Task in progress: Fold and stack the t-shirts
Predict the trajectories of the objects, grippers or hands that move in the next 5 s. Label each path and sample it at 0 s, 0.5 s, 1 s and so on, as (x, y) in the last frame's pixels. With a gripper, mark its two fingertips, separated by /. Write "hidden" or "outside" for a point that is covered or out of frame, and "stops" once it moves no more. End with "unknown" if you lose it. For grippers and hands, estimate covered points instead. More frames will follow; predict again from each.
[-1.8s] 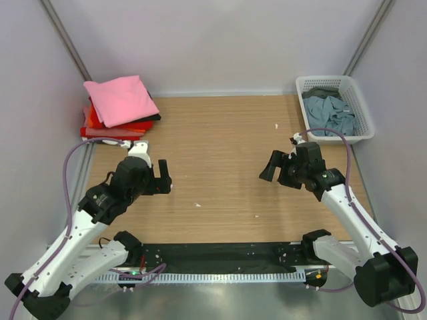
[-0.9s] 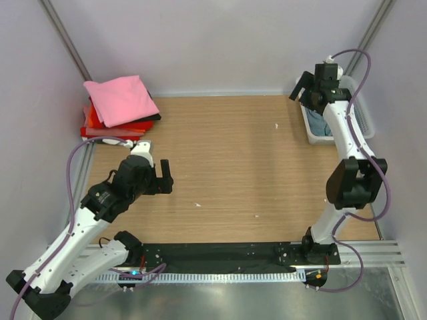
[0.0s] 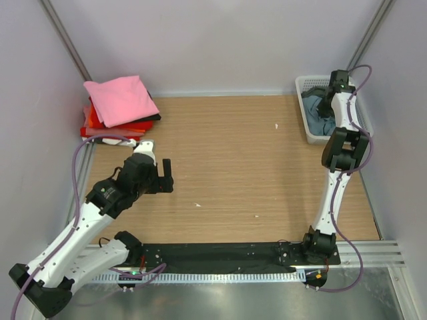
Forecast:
blue-grey t-shirt: (327, 116) (305, 105) (275, 122) (252, 145) (252, 145) (252, 145) (252, 145) (254, 143) stops
robot's left gripper: (147, 180)/(172, 180) (146, 180)/(171, 179) (145, 179)/(170, 179) (182, 187)/(204, 189) (206, 193)/(227, 195) (211, 194)/(232, 196) (225, 194)/(225, 194) (183, 164)/(188, 164) (210, 185)/(229, 189) (220, 191)/(233, 196) (220, 193)/(220, 193)
robot's right gripper: (321, 116)/(322, 116) (309, 86)/(309, 86) (270, 127)/(291, 137) (271, 144)/(292, 153) (269, 153)/(290, 161) (269, 156)/(290, 165) (269, 158)/(290, 166) (266, 157)/(287, 165) (262, 158)/(284, 165) (264, 161)/(286, 167) (264, 162)/(286, 168)

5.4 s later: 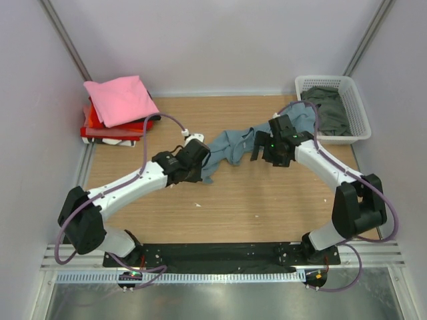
blue-grey t-shirt: (257, 139) (254, 141) (248, 144) (227, 154) (214, 172) (221, 172) (234, 168) (247, 164) stops
robot's left gripper: (196, 177)/(196, 177) (186, 180)/(186, 180) (175, 175)/(176, 175) (149, 162)/(150, 162) (145, 177)/(145, 177) (167, 176)/(167, 176) (224, 166)/(224, 166) (267, 162)/(269, 161) (240, 194)/(240, 194) (236, 197)/(236, 197) (235, 196)/(235, 196)
robot's right gripper: (252, 160)/(273, 165) (224, 159)/(243, 161) (236, 156)/(237, 156) (265, 130)/(266, 130) (255, 166)/(278, 167) (242, 165)/(263, 165) (270, 160)/(296, 163) (280, 168)/(305, 171) (265, 174)/(288, 181) (259, 187)/(278, 195) (265, 183)/(278, 191)

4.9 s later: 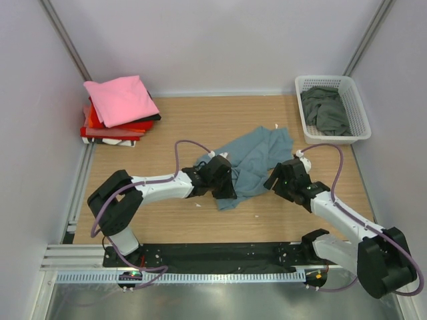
blue-grey t-shirt: (247, 164) (247, 164) (255, 159) (267, 158) (272, 166) (272, 166) (260, 169) (226, 178) (230, 188) (239, 184) (221, 189)
robot's left gripper: (235, 196)/(235, 196) (233, 194)/(234, 194) (226, 191)/(233, 191) (194, 154)/(216, 153) (203, 178)/(220, 178) (216, 180)/(220, 179) (204, 157)/(204, 157) (153, 135)/(153, 135) (107, 142)/(107, 142) (138, 104)/(139, 104) (153, 148)/(170, 145)
robot's right gripper: (265, 184)/(279, 192) (258, 184)/(267, 189) (267, 180)/(267, 180) (339, 128)/(339, 128) (336, 155)/(337, 155) (337, 153)/(338, 153) (338, 145)/(338, 145) (350, 143)/(351, 143) (400, 165)/(401, 164) (375, 92)/(375, 92) (262, 120)/(283, 122)

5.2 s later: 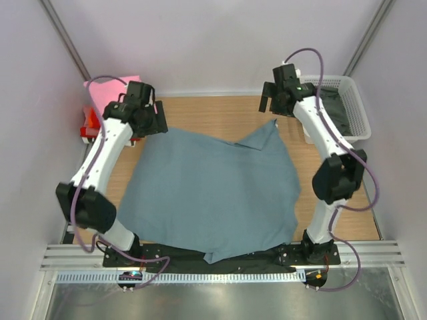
blue-grey t-shirt: (212, 192) (212, 192) (212, 192) (212, 192) (212, 191) (212, 190) (212, 189) (212, 189) (212, 187) (213, 176) (215, 167)
robot's left gripper: (146, 136)/(165, 132) (138, 165)/(157, 161) (133, 171)/(152, 166) (129, 176)/(148, 170) stops
robot's right gripper: (265, 112)/(288, 116) (258, 140)/(271, 144) (255, 145)/(265, 148) (256, 146)/(262, 148) (258, 140)/(258, 140) (238, 116)/(238, 116) (230, 116)/(247, 119) (254, 138)/(273, 140) (251, 152)/(270, 152) (244, 132)/(263, 132) (242, 118)/(260, 119)

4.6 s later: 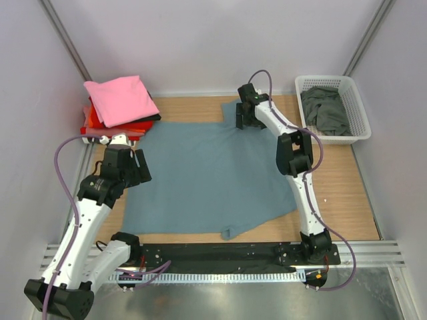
blue-grey t-shirt: (213, 173) (215, 166) (216, 163) (216, 163) (216, 163) (216, 163) (211, 160) (203, 155) stops
robot's right gripper: (243, 129)/(261, 128) (243, 117)/(262, 118) (266, 138)/(285, 144) (249, 208)/(265, 212) (258, 202)/(276, 211) (268, 198)/(278, 203) (268, 183)/(268, 183) (214, 137)/(227, 137) (237, 156)/(251, 157) (239, 182)/(251, 183) (235, 183)/(243, 184)

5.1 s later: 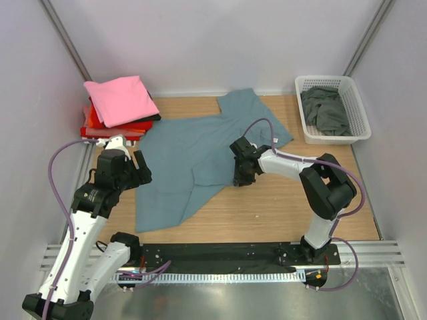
blue-grey t-shirt: (203, 155) (203, 155) (206, 157) (214, 162) (218, 166) (219, 167) (219, 167) (219, 167) (219, 167) (219, 165) (220, 163)
robot's left gripper: (130, 177)/(150, 171) (130, 177)/(150, 171) (130, 177)/(150, 171) (132, 176)/(151, 171) (136, 179)/(154, 174) (155, 212)/(172, 209) (149, 227)/(165, 214) (143, 234)/(159, 219) (147, 232)/(156, 224) (152, 226)/(152, 225) (161, 202)/(161, 202)
robot's right gripper: (236, 184)/(240, 185) (243, 181)/(243, 181) (264, 170)/(264, 170) (290, 192)/(290, 192) (298, 209)/(298, 209) (295, 209)/(295, 209) (286, 206)/(287, 206) (283, 205)/(283, 205) (280, 203)/(280, 203) (284, 202)/(284, 202) (285, 177)/(285, 177)

